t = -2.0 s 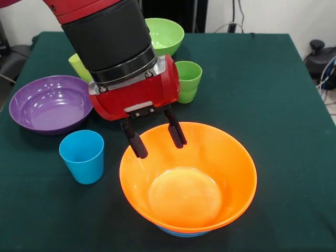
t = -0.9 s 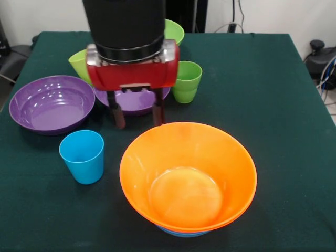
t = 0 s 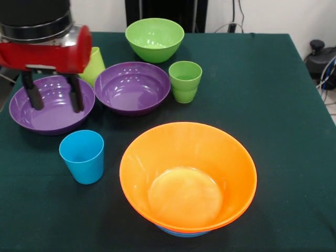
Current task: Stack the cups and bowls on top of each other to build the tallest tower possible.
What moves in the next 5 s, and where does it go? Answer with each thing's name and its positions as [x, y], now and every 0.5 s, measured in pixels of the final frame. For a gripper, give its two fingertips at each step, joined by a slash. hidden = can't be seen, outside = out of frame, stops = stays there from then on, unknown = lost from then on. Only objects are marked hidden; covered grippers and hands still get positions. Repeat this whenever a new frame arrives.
gripper: [79, 110]/[50, 108] [50, 134]/[24, 130] [55, 159]/[31, 155] [60, 152]/[37, 148] [76, 98]/[49, 96] [99, 69]/[71, 68] [118, 79]/[93, 79] [126, 96]/[104, 95] [132, 124]/[112, 123] [135, 138]/[116, 137] [133, 137]/[114, 136]

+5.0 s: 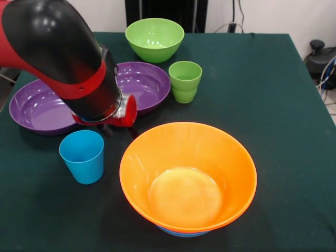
purple shallow bowl: [52, 105] [52, 105] [52, 105] [52, 105] [52, 105] [52, 105] [52, 105] [68, 103] [71, 111] [74, 126] [75, 132]
blue cup: [82, 157] [82, 157] [82, 157] [82, 157] [82, 157] [82, 157] [82, 157] [82, 157] [83, 163] [88, 193] [96, 205]
gripper: [133, 139]/[114, 137] [133, 108]/[112, 108] [120, 89]/[99, 88] [119, 75]/[98, 74] [110, 88]/[90, 87] [96, 95]/[77, 93] [89, 100]/[72, 97] [101, 115]/[85, 114] [105, 121]/[89, 121] [112, 122]/[95, 123] [114, 108]/[94, 109]

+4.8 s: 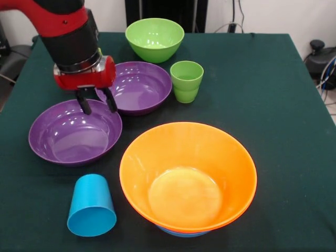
purple shallow bowl: [75, 132] [75, 132] [75, 132] [75, 132] [75, 132] [70, 133] [60, 134] [60, 134] [60, 134] [60, 134] [57, 137]
blue cup: [92, 206] [103, 204] [113, 201] [118, 200] stops
gripper: [112, 115]/[94, 116] [116, 102]/[96, 104] [119, 101]/[99, 103] [139, 107]/[118, 110] [159, 117]/[138, 119] [152, 119]/[133, 122] [132, 120]/[112, 121] [121, 118]/[101, 118] [117, 120]/[97, 120] [115, 134]/[95, 134] [108, 147]/[89, 146]

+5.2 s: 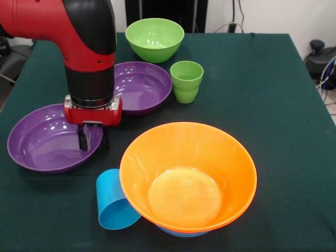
purple shallow bowl: [55, 138] [47, 142] [45, 141] [37, 128] [33, 100] [40, 90] [59, 105] [94, 144] [131, 199] [121, 229] [105, 228]
gripper: [105, 150]/[89, 149] [94, 154]/[88, 153] [93, 153]/[87, 153] [79, 135]/[79, 135] [74, 99]/[74, 99] [87, 87]/[87, 87] [114, 91]/[114, 91] [154, 127]/[154, 127] [186, 176]/[186, 176] [176, 205]/[176, 205] [151, 206]/[151, 206]

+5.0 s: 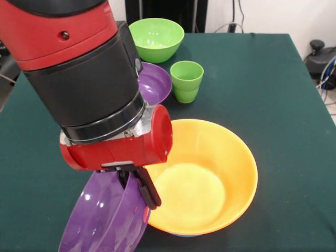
purple shallow bowl: [105, 228] [108, 229] [103, 203] [98, 180] [124, 174] [163, 185] [178, 202] [179, 205] [177, 199] [180, 176] [146, 128]
gripper: [151, 207]/[151, 207] [157, 206]/[157, 206] [173, 195]/[173, 195] [168, 172]/[168, 172] [191, 178]/[191, 178] [234, 188]/[234, 188] [247, 211]/[247, 211] [243, 216]/[243, 216] [242, 215]/[242, 215] [253, 192]/[253, 192] [263, 139]/[263, 139]

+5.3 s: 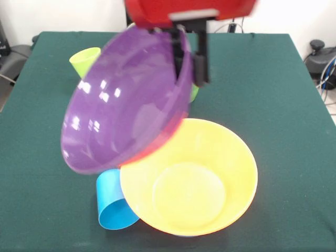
purple shallow bowl: [126, 100] [116, 87] [148, 106] [168, 120] [199, 125] [191, 135] [179, 133] [167, 135] [161, 142] [161, 151] [177, 169]
large orange bowl: [189, 177] [189, 177] [189, 177] [189, 177] [189, 177] [192, 175] [192, 175] [191, 173] [190, 170] stops
blue bowl: [184, 202] [184, 202] [184, 202] [184, 202] [184, 202] [188, 200] [188, 200] [188, 198] [188, 194] stops
gripper: [208, 89]/[208, 89] [177, 75]/[177, 75] [203, 94]/[203, 94] [221, 114]/[221, 114] [248, 112]/[248, 112] [237, 121]/[237, 121] [228, 126]/[228, 126] [224, 134]/[200, 131] [210, 137]/[181, 132] [213, 144]/[183, 138] [250, 126]/[217, 120]

